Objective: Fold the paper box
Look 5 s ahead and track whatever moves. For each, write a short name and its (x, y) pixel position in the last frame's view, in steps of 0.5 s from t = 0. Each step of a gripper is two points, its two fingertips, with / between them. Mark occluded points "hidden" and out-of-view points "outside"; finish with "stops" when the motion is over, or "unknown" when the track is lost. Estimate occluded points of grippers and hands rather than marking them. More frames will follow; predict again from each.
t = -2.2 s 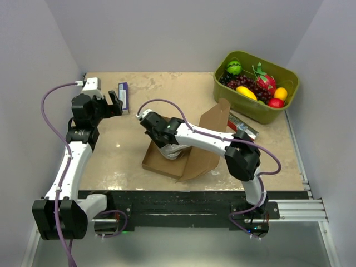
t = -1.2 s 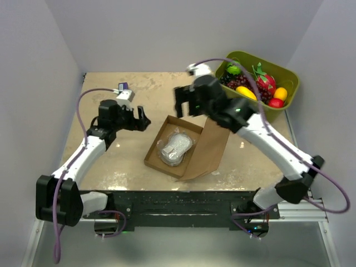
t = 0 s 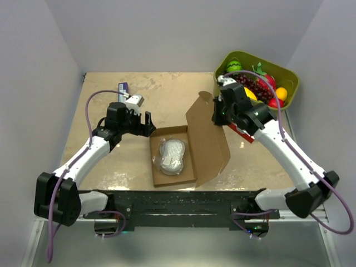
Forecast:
brown cardboard box: (192, 144) (186, 128) (181, 123) (180, 123) (180, 123) (180, 123) (180, 123) (183, 121) (185, 119) (186, 122) (188, 127)
silver item in clear plastic bag: (171, 156) (178, 149) (181, 148) (181, 148) (181, 148) (181, 148) (181, 148) (184, 147) (188, 145) (191, 144) (194, 146)
robot's left gripper: (140, 123)/(155, 128) (140, 123)/(155, 127) (139, 122)/(155, 127) (121, 110)/(137, 113) (128, 99)/(143, 105) (136, 93)/(149, 102) (145, 97)/(150, 101) (158, 99)/(158, 99) (157, 97)/(157, 97) (157, 106)/(157, 106) (160, 114)/(160, 114)
robot's right gripper: (213, 118)/(214, 118) (191, 94)/(191, 94) (176, 88)/(192, 75) (221, 94)/(244, 93) (214, 114)/(234, 113) (212, 115)/(230, 114) (213, 113)/(222, 113) (216, 112)/(217, 112) (216, 102)/(217, 102) (216, 105)/(216, 105) (219, 111)/(219, 111)

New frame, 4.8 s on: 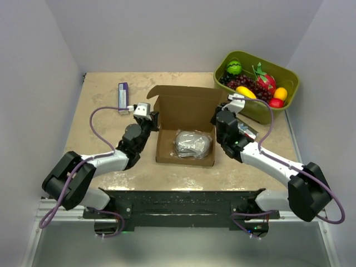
brown cardboard box: (186, 124) (190, 129) (194, 134) (197, 140) (197, 146) (194, 144) (191, 142) (192, 142) (192, 144) stops
silver item in clear plastic bag: (192, 144) (196, 148) (199, 150) (200, 148) (201, 145) (198, 144) (195, 143) (192, 143) (189, 143) stops
robot's left gripper: (158, 111)/(158, 111) (162, 117)/(162, 117) (166, 123)/(166, 123) (169, 136)/(169, 136) (167, 136)/(167, 136) (165, 135)/(165, 135) (163, 139)/(163, 139) (162, 140)/(162, 140) (162, 140)/(162, 140) (146, 142)/(161, 146) (141, 126)/(158, 131)
robot's right gripper: (217, 108)/(218, 108) (221, 114)/(222, 115) (224, 117)/(225, 118) (225, 130)/(227, 131) (220, 139)/(235, 143) (210, 146)/(228, 145) (206, 155)/(220, 146) (210, 152)/(229, 144) (217, 146)/(237, 138) (198, 126)/(216, 120) (185, 135)/(200, 131)

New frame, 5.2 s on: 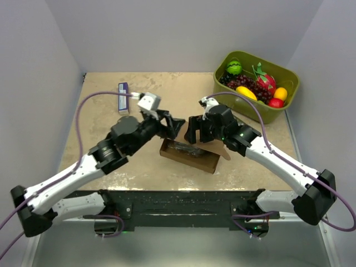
brown cardboard box: (193, 146) (192, 149) (191, 150) (191, 150) (191, 150) (189, 152) (186, 153) (184, 154) stops
robot's left gripper: (168, 111)/(184, 119) (170, 152)/(179, 156) (173, 138)/(183, 143) (154, 133)/(168, 137) (150, 137)/(164, 140) (149, 138)/(162, 140) (144, 138)/(156, 138) (144, 148)/(155, 146) (148, 150)/(158, 148) (156, 155)/(165, 152) (161, 152)/(167, 150)
robot's right gripper: (185, 136)/(200, 132) (189, 154)/(204, 151) (189, 149)/(206, 146) (207, 134)/(225, 134) (214, 143)/(232, 146) (210, 147)/(218, 150) (211, 146)/(211, 146) (212, 146)/(212, 146) (213, 146)/(213, 146) (213, 146)/(213, 146) (215, 144)/(221, 146)

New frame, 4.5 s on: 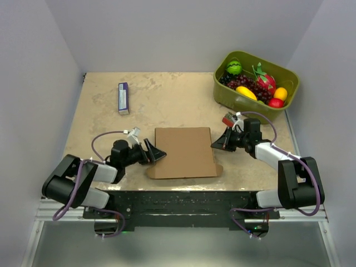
brown cardboard box: (184, 154) (183, 154) (181, 153) (180, 154) (181, 157) (181, 157) (181, 154) (181, 142) (175, 139) (180, 134) (180, 134)
robot's left gripper: (157, 155)/(166, 153) (162, 152)/(168, 150) (160, 148)/(166, 145) (155, 153)/(159, 148) (155, 156)/(159, 151) (155, 158)/(159, 152) (153, 156)/(158, 150) (124, 132)/(138, 130) (114, 128)/(130, 127) (120, 128)/(135, 129) (129, 140)/(141, 139)
robot's right gripper: (213, 146)/(213, 146) (214, 144)/(223, 147) (184, 147)/(199, 135) (162, 177)/(173, 157) (166, 182)/(174, 163) (174, 177)/(179, 162) (176, 172)/(180, 162) (176, 153)/(183, 142) (168, 143)/(173, 133) (174, 135)/(177, 129) (174, 132)/(175, 131)

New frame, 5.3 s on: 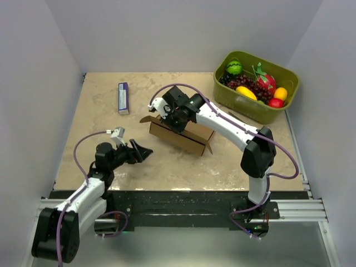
brown cardboard box: (180, 134) (177, 133) (176, 130) (182, 122) (184, 121) (184, 121) (183, 120) (182, 120) stops
robot's left gripper: (142, 150)/(151, 150) (143, 144)/(152, 146) (141, 139)/(150, 143) (136, 114)/(149, 118) (138, 89)/(152, 95) (146, 92)/(156, 97) (155, 96)/(155, 96) (154, 95)/(154, 95) (153, 95)/(153, 95) stops
robot's right gripper: (175, 131)/(175, 130) (173, 131)/(174, 131) (173, 125)/(173, 125) (179, 113)/(179, 113) (180, 112)/(180, 112) (181, 112)/(181, 112) (181, 111)/(186, 104) (205, 94)/(221, 87) (215, 113)/(226, 112) (214, 115)/(219, 115) (206, 116)/(207, 116)

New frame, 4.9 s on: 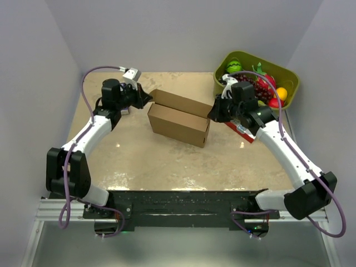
robot's left gripper: (152, 96)/(152, 96) (151, 97)/(151, 97) (151, 98)/(151, 98) (152, 98)/(152, 98) (152, 98)/(152, 98) (154, 98)/(154, 98) (154, 98)/(154, 98) (153, 98)/(153, 98) (153, 98)/(153, 98) (150, 104)/(150, 104) (147, 105)/(152, 108)
robot's right gripper: (209, 116)/(209, 115) (203, 117)/(208, 117) (205, 116)/(218, 115) (211, 109)/(218, 109) (216, 111)/(216, 111) (215, 113)/(215, 113) (213, 114)/(213, 114) (211, 114)/(211, 114) (211, 116)/(211, 116) (209, 108)/(209, 108) (205, 105)/(205, 105)

